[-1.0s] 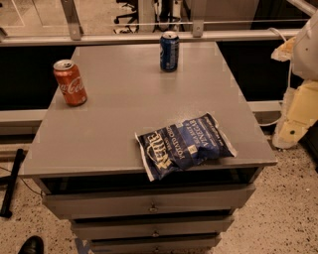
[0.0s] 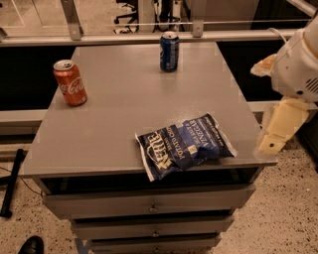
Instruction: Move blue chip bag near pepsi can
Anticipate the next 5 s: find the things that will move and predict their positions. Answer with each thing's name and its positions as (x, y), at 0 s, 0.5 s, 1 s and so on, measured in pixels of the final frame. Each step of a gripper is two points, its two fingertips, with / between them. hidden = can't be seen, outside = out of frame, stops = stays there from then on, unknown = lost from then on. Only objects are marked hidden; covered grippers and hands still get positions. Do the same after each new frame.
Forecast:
blue chip bag: (183, 146) (183, 146) (183, 146) (183, 145) (182, 146) (188, 133) (200, 118) (196, 105) (192, 93) (186, 69) (183, 58)
robot gripper with yellow fingers: (252, 71)/(261, 155) (228, 88)/(237, 168) (211, 103)/(219, 178) (202, 111)/(204, 175) (193, 124)/(194, 158) (198, 119)/(200, 135) (211, 101)/(211, 113) (207, 89)/(208, 101) (204, 77)/(204, 89) (197, 54)/(198, 65) (194, 44)/(195, 55)

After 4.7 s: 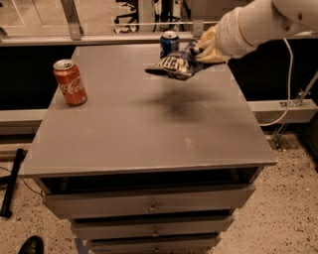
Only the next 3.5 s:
blue chip bag: (184, 62) (183, 56) (184, 56) (186, 60) (186, 67) (187, 73) stops
robot gripper with yellow fingers: (196, 48)/(196, 58) (193, 43)/(194, 53) (193, 43)/(195, 53) (195, 46)/(197, 56) (194, 48)/(197, 65) (199, 45)/(204, 74) (220, 34)/(221, 79) (241, 23)/(239, 83)

